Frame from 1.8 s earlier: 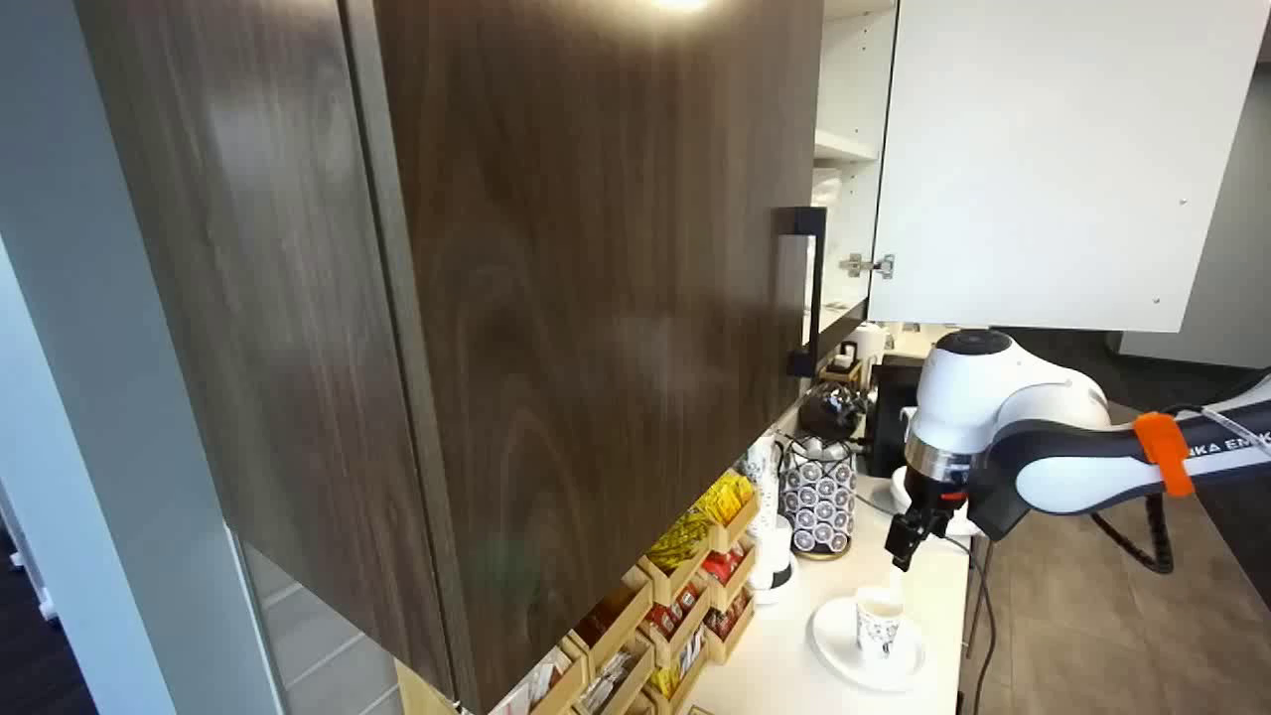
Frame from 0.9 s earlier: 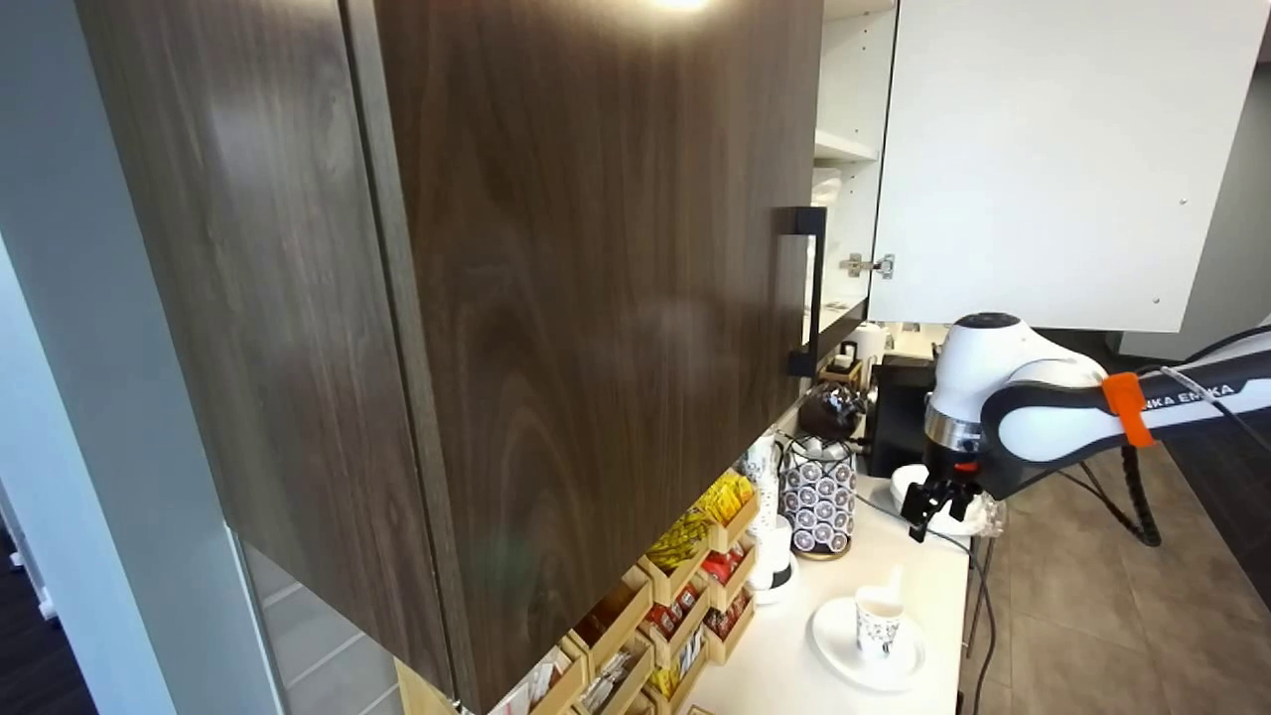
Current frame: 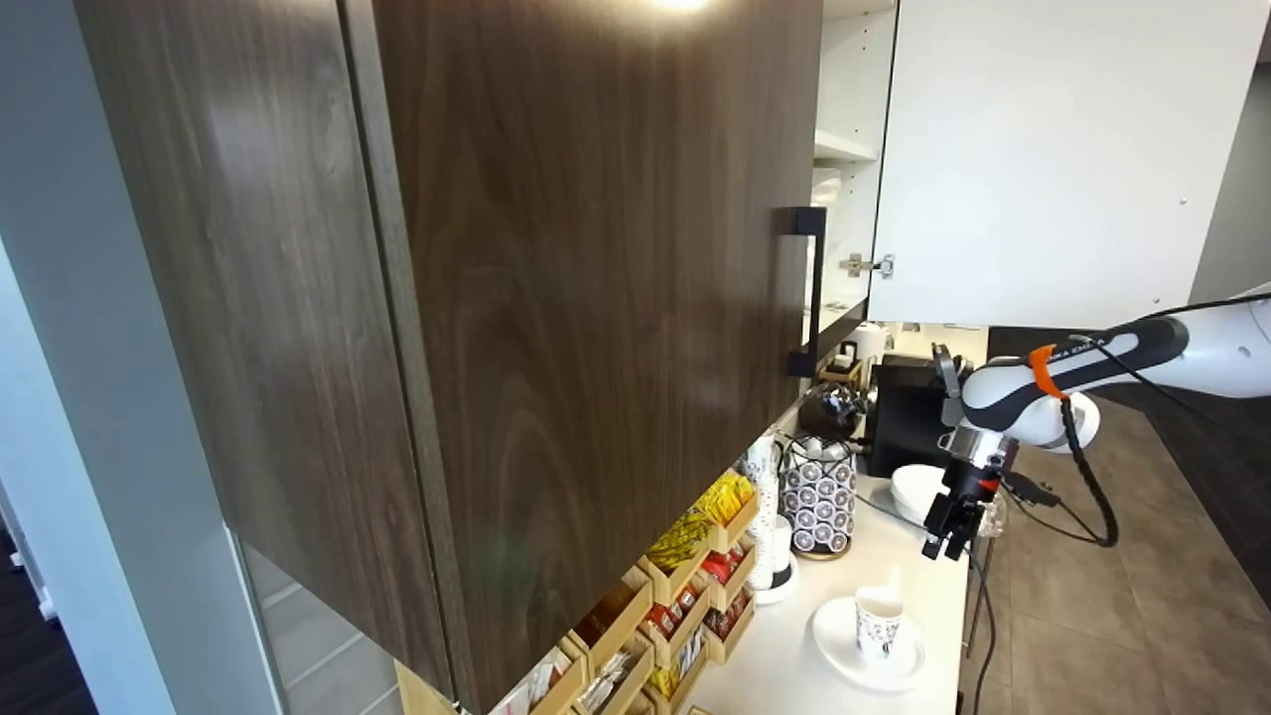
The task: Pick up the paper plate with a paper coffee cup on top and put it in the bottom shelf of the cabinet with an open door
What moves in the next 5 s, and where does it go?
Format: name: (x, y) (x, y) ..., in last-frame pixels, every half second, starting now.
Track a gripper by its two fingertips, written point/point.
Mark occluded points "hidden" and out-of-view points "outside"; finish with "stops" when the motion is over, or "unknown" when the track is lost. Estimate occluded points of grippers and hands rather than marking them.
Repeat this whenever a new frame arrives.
gripper: (950, 558)/(930, 558) (948, 558)/(928, 557) (968, 562)/(943, 558) (963, 575)/(936, 566) (949, 585)/(923, 575) (949, 588)/(923, 578) (950, 600)/(924, 592) (941, 609)/(914, 604) (930, 616)/(903, 612) (921, 623)/(897, 619) (915, 624)/(896, 621)

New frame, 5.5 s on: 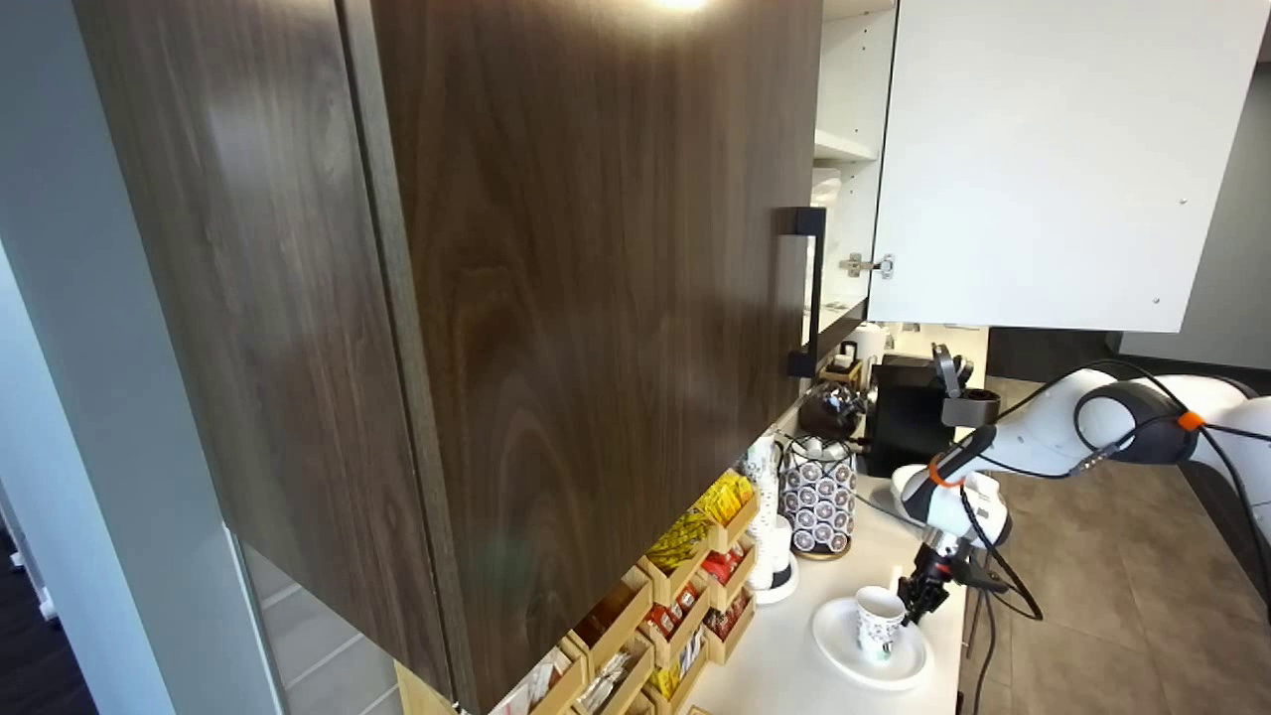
white paper plate: (872, 643) (870, 643) (869, 642) (868, 641) (864, 635) (864, 627) (874, 612) (888, 586) (890, 552) (891, 544) (901, 517)
patterned paper coffee cup: (878, 622) (875, 621) (872, 620) (870, 619) (865, 612) (865, 603) (878, 590) (894, 566) (902, 532) (902, 524) (910, 496)
gripper: (910, 626)/(902, 625) (906, 623)/(904, 623) (905, 622)/(904, 622) (904, 621)/(903, 621) (900, 615)/(899, 614) (898, 607)/(897, 606) (905, 594)/(905, 593) (919, 570)/(919, 569) (925, 539)/(925, 538) (928, 532)/(928, 531) (928, 507)/(928, 506)

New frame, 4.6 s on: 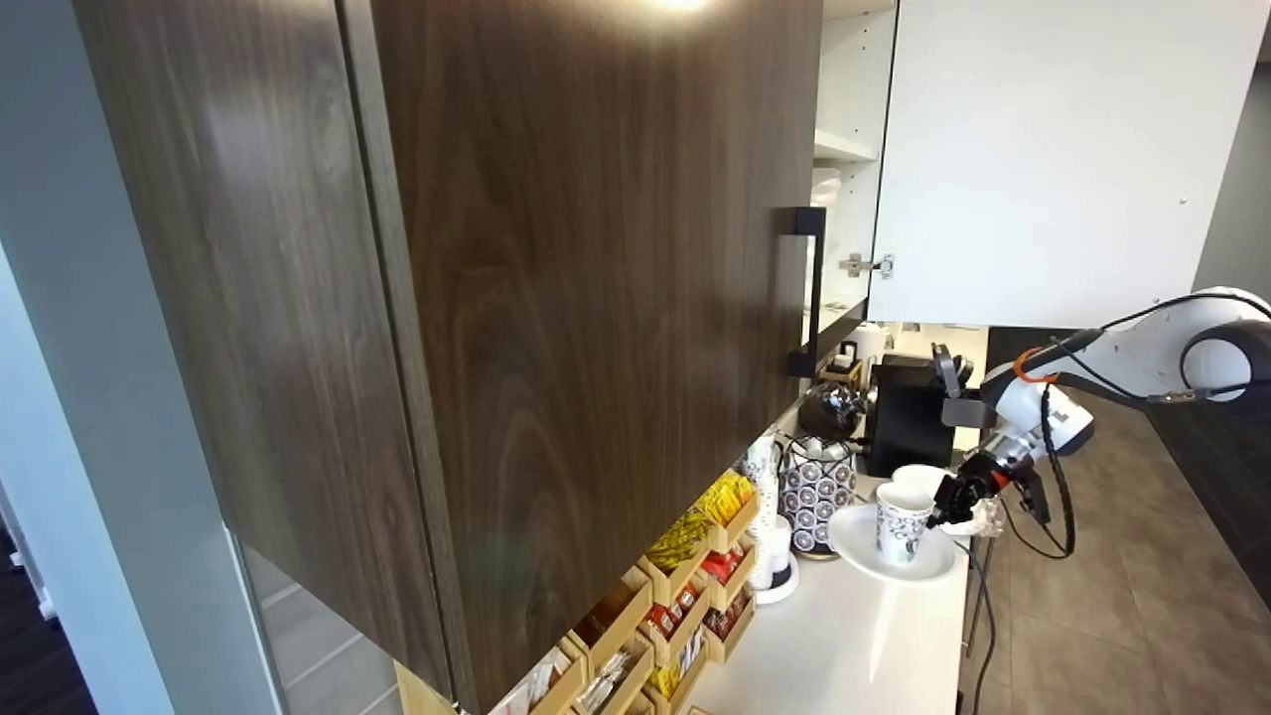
white paper plate: (892, 542) (903, 511) (916, 482) (927, 459) (931, 447) (937, 419) (945, 385) (936, 360) (930, 350) (915, 325) (899, 317)
patterned paper coffee cup: (902, 522) (912, 489) (925, 455) (936, 430) (940, 419) (948, 390) (957, 353) (948, 326) (944, 317) (926, 290) (907, 283)
gripper: (927, 530)/(927, 529) (930, 500)/(930, 499) (942, 469)/(942, 468) (951, 446)/(951, 445) (955, 432)/(955, 431) (952, 412)/(952, 410) (965, 373)/(965, 372) (956, 346)/(956, 344) (954, 343)/(953, 341) (943, 316)/(943, 315) (910, 310)/(909, 309)

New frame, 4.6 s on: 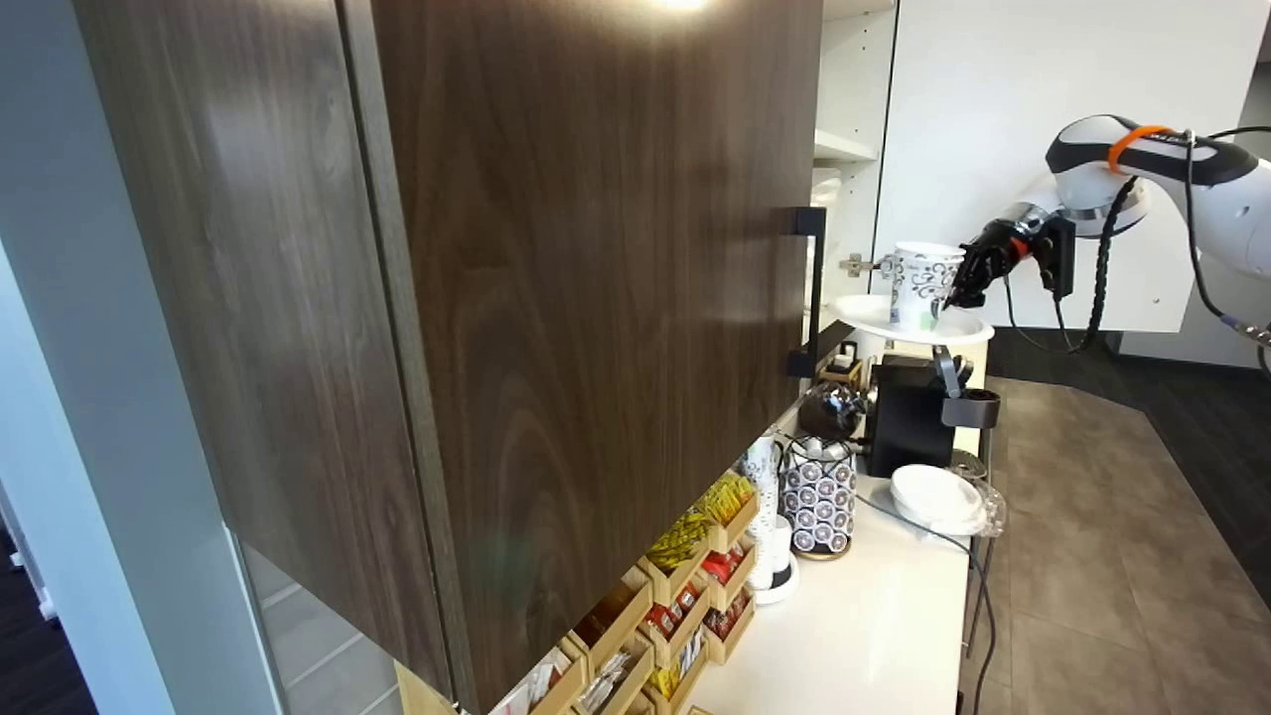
white paper plate: (912, 320) (896, 317) (880, 314) (864, 312) (845, 311) (826, 310) (806, 310) (803, 312) stops
patterned paper coffee cup: (921, 284) (903, 283) (885, 281) (866, 280) (846, 280) (824, 281) (800, 282) stops
gripper: (938, 313)/(938, 312) (904, 310)/(903, 309) (901, 309)/(901, 307) (901, 309)/(900, 307) (884, 309)/(884, 307) (865, 308)/(864, 307) (848, 311)/(847, 309) (843, 315)/(842, 314) (841, 315)/(835, 308) (858, 312)/(837, 287) (878, 297)/(852, 268)

